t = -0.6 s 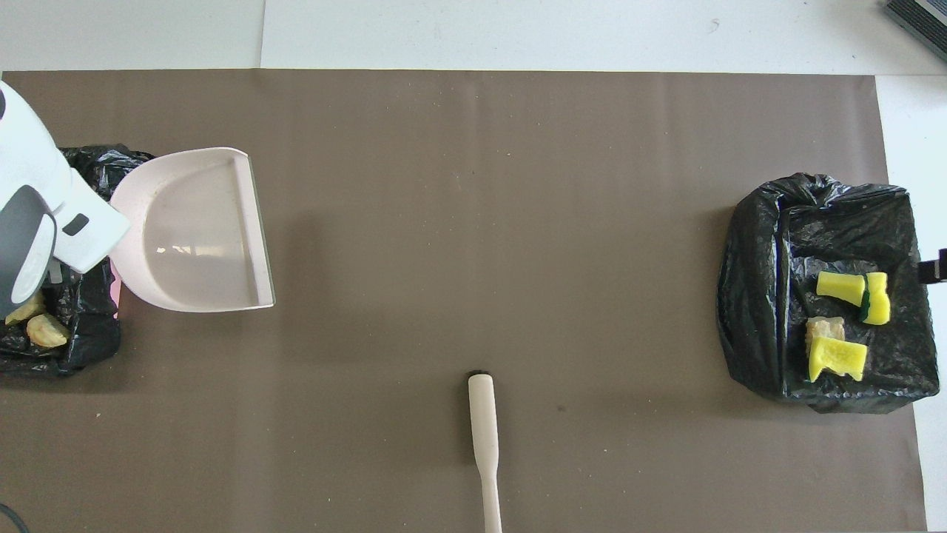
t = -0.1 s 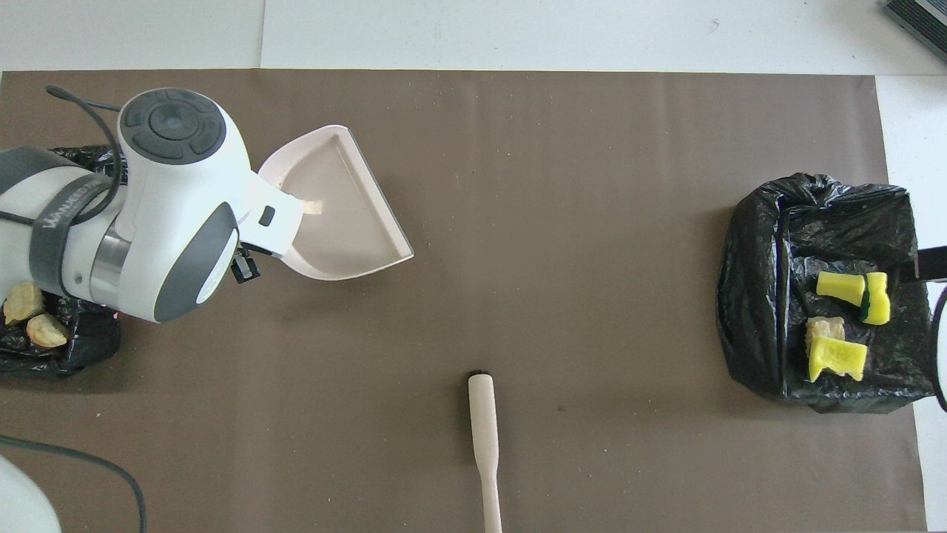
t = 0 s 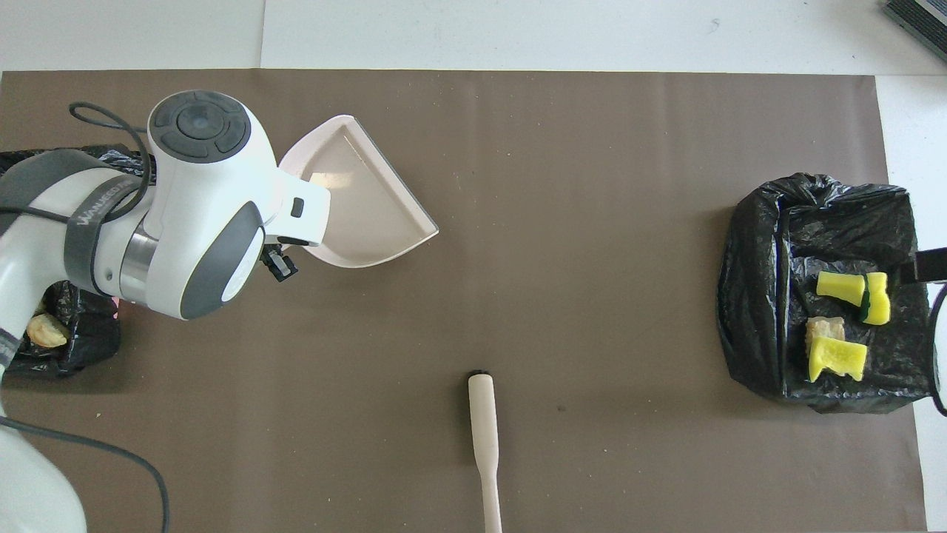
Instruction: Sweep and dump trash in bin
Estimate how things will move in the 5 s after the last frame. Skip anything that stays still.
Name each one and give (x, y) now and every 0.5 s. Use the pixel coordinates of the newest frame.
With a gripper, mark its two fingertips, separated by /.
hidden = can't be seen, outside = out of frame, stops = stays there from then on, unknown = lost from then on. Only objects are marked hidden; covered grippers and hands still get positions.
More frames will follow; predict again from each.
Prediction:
pale pink dustpan: (339, 209) (379, 186) (420, 164) (446, 182) (467, 206) (474, 211) stops
robot's left gripper: (268, 260)/(257, 244) (380, 244)/(360, 241) (429, 228)/(410, 228) (475, 252)/(457, 251) (474, 271)/(457, 270) (486, 277)/(445, 274) (444, 233)/(385, 235) (303, 219)/(236, 222) (109, 273)/(19, 267) (20, 269)/outside (19, 257)/outside
robot's right gripper: outside/(907, 272) outside/(887, 271) outside/(875, 270) outside/(883, 269) outside/(904, 270) outside/(899, 270) outside/(899, 270) outside/(898, 270) outside/(887, 270) stops

